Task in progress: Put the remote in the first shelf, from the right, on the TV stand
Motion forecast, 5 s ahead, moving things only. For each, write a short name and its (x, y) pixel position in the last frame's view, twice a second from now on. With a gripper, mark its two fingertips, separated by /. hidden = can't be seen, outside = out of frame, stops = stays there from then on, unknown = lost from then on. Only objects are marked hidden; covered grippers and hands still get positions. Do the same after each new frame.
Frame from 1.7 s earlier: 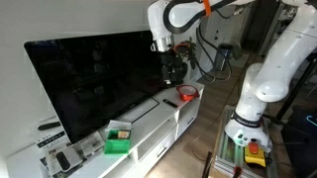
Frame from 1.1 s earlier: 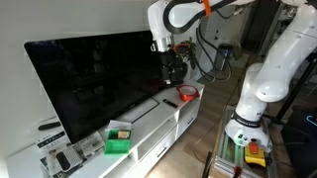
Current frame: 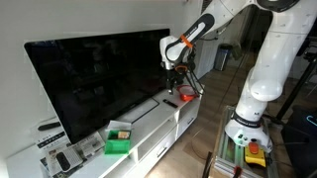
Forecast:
black remote control: (170, 103) (170, 103) (170, 103) (170, 103) (170, 103) (170, 103) (170, 103) (170, 103) (170, 103) (170, 101) (172, 97)
gripper: (176, 88)/(171, 94) (177, 90)/(173, 96) (182, 99)/(177, 105) (180, 99)/(175, 106) (181, 100)/(177, 106) (181, 101)/(176, 107) (179, 102)/(173, 107) (178, 102)/(172, 107) (175, 105)/(173, 107) (175, 104)/(172, 106) (176, 98)/(173, 100)

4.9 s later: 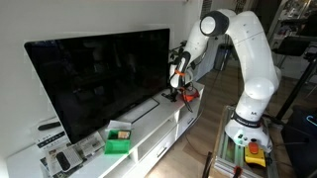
black remote control: (169, 97) (182, 96) (194, 94) (202, 93) (206, 92) (212, 95) (213, 100) (207, 103) (206, 104) (204, 108) (200, 109)
gripper: (174, 99)/(172, 101) (184, 93)/(181, 95) (198, 90)/(195, 91) (211, 92)/(206, 93) (209, 92)/(205, 93) (215, 97)/(210, 97) (216, 103)/(212, 102) (210, 107)/(206, 106) (209, 107)/(205, 106) (206, 112)/(203, 111) (202, 112)/(199, 111)

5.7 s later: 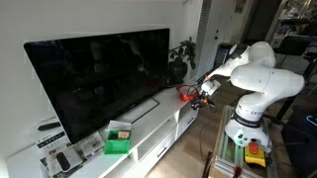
black remote control: (194, 107) (192, 108) (190, 109) (189, 109) (188, 109) stops
gripper: (196, 110)/(193, 108) (192, 111)/(190, 109) (191, 113)/(188, 111) (190, 113)/(187, 111) (189, 112)/(187, 110) stops

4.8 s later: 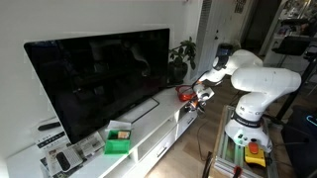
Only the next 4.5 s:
red pot: (186, 93) (186, 93) (187, 93) (189, 94) (192, 94) (192, 112) (192, 133) (188, 147) (180, 153) (177, 155)
gripper: (188, 112)/(185, 110) (190, 113)/(185, 108) (192, 113)/(186, 108) (196, 111)/(190, 107) (200, 110)/(193, 107) (208, 109)/(201, 106) (212, 102)/(204, 100) (208, 99)/(200, 97) (213, 96)/(205, 93) (219, 91)/(209, 89)

